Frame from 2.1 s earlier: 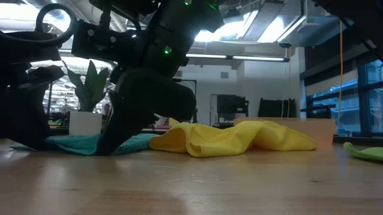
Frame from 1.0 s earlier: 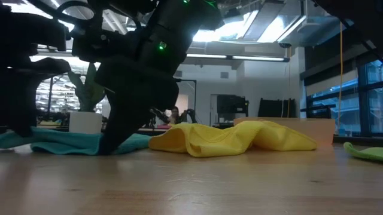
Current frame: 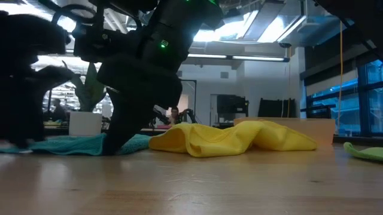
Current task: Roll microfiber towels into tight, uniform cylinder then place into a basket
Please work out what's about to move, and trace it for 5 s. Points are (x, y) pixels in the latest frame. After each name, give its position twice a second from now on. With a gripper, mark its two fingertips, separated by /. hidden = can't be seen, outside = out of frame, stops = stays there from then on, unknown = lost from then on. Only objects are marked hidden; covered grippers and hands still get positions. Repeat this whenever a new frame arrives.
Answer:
teal microfiber towel: (78, 145) (78, 145) (78, 145) (79, 145) (82, 143) (97, 135) (109, 129) (110, 133) (112, 137) stops
robot's left gripper: (33, 144)/(19, 149) (31, 141)/(15, 146) (43, 150)/(30, 156) (43, 155)/(36, 159) (37, 144)/(37, 144) (52, 122)/(52, 122) (82, 113)/(82, 113) (89, 119)/(89, 119) (91, 131)/(91, 131) (96, 129)/(94, 131) (100, 123)/(95, 128)
robot's right gripper: (107, 154)/(108, 153) (107, 153)/(107, 153) (106, 153)/(107, 153) (106, 153)/(106, 152) (101, 142)/(102, 141) (110, 128)/(110, 128) (136, 116)/(136, 116) (148, 127)/(148, 126) (150, 135)/(150, 135) (150, 136)/(151, 133) (151, 131)/(154, 125)

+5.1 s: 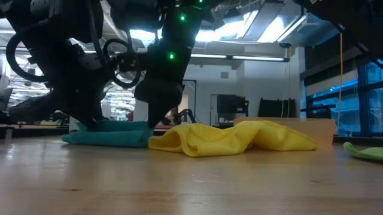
teal microfiber towel: (109, 136) (109, 138) (109, 139) (110, 139) (110, 139) (111, 139) (113, 139) (115, 139) (117, 139) (116, 137) (111, 133)
robot's left gripper: (99, 122)/(94, 127) (91, 106)/(86, 110) (56, 100)/(50, 105) (43, 99)/(36, 104) (43, 99)/(37, 104) (67, 112)/(62, 117) (79, 133)/(74, 139) (87, 132)/(82, 138) (79, 145)/(79, 146) (74, 136)/(74, 136) (73, 119)/(73, 119)
robot's right gripper: (151, 127)/(154, 121) (149, 121)/(152, 115) (130, 138)/(129, 131) (125, 148)/(125, 140) (128, 150)/(129, 144) (127, 151)/(127, 151) (128, 152)/(128, 152) (128, 153)/(128, 153) (128, 152)/(128, 152) (135, 143)/(135, 143) (138, 130)/(138, 130)

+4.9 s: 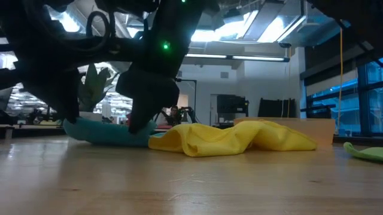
teal microfiber towel: (111, 133) (112, 131) (121, 133) (123, 133) (123, 133) (126, 133) (129, 133) (131, 133) (130, 133) (130, 130) (129, 127)
robot's left gripper: (72, 120)/(72, 120) (73, 121)/(73, 121) (82, 122)/(82, 122) (74, 122)/(74, 122) (83, 120)/(76, 124) (89, 128)/(81, 134) (95, 131)/(89, 136) (92, 139)/(88, 142) (85, 137)/(85, 137) (75, 122)/(75, 122) (94, 115)/(94, 115)
robot's right gripper: (136, 134)/(136, 134) (138, 126)/(139, 126) (147, 124)/(147, 123) (147, 123)/(147, 123) (146, 123)/(146, 122) (145, 122)/(145, 122) (146, 122)/(146, 122) (145, 122)/(145, 122) (146, 122)/(146, 122) (148, 120)/(148, 120) (157, 117)/(157, 117)

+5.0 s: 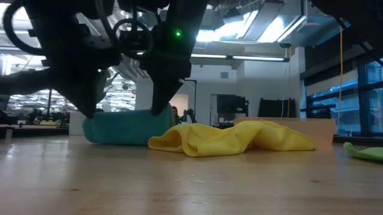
teal microfiber towel: (129, 127) (142, 126) (157, 127) (160, 128) (160, 128) (161, 130) (159, 131) (158, 131) (158, 130) (158, 129) (154, 130)
robot's left gripper: (94, 115)/(94, 115) (106, 112)/(106, 112) (117, 112)/(117, 112) (118, 108)/(118, 108) (74, 92)/(74, 92) (31, 76)/(31, 76) (8, 69)/(8, 69) (4, 67)/(4, 67) stops
robot's right gripper: (157, 117)/(157, 117) (166, 115)/(166, 115) (179, 118)/(179, 117) (180, 118)/(180, 118) (180, 118)/(180, 118) (180, 124)/(180, 124) (176, 127)/(177, 126) (174, 129)/(177, 126) (174, 118)/(182, 114) (153, 108)/(161, 105) (152, 132)/(159, 129)

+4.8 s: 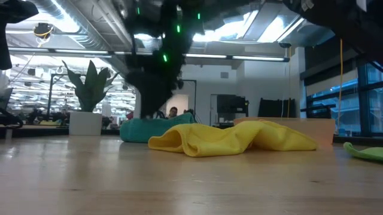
teal microfiber towel: (158, 129) (148, 131) (120, 133) (99, 133) (96, 133) (97, 134) (97, 134) (96, 133) (96, 133) (91, 133) (95, 133)
robot's left gripper: (4, 68)/(4, 68) (4, 68)/(4, 68) (4, 68)/(4, 68) (4, 68)/(4, 68) (2, 67)/(2, 67) (10, 65)/(10, 65) (9, 64)/(9, 64) (9, 64)/(9, 64) (28, 71)/(28, 71) (42, 115)/(42, 115) (40, 113)/(36, 114)
robot's right gripper: (142, 120)/(150, 117) (146, 137)/(154, 135) (109, 136)/(118, 137) (81, 114)/(91, 116) (96, 108)/(101, 105) (123, 145)/(121, 133) (123, 152)/(122, 139) (122, 148)/(122, 147) (121, 149)/(121, 149) (112, 144)/(112, 144) (118, 145)/(118, 145)

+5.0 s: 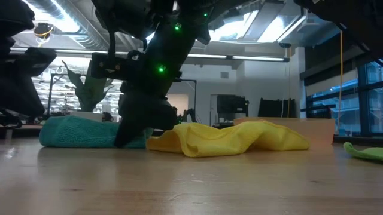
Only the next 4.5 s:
teal microfiber towel: (95, 133) (95, 133) (95, 133) (95, 133) (95, 133) (95, 133) (94, 133) (86, 134) (71, 132) (81, 129)
robot's left gripper: (40, 113)/(36, 114) (38, 115)/(25, 118) (36, 127)/(33, 126) (35, 133)/(29, 134) (49, 130)/(44, 130) (53, 132)/(49, 132) (48, 137)/(48, 137) (25, 139)/(25, 139) (5, 134)/(4, 133) (0, 137)/outside
robot's right gripper: (118, 145)/(118, 145) (118, 144)/(118, 144) (118, 144)/(118, 143) (118, 143)/(118, 143) (118, 143)/(118, 143) (118, 143)/(118, 143) (116, 144)/(116, 144) (115, 143)/(115, 143) (101, 117)/(101, 117) (111, 109)/(111, 109)

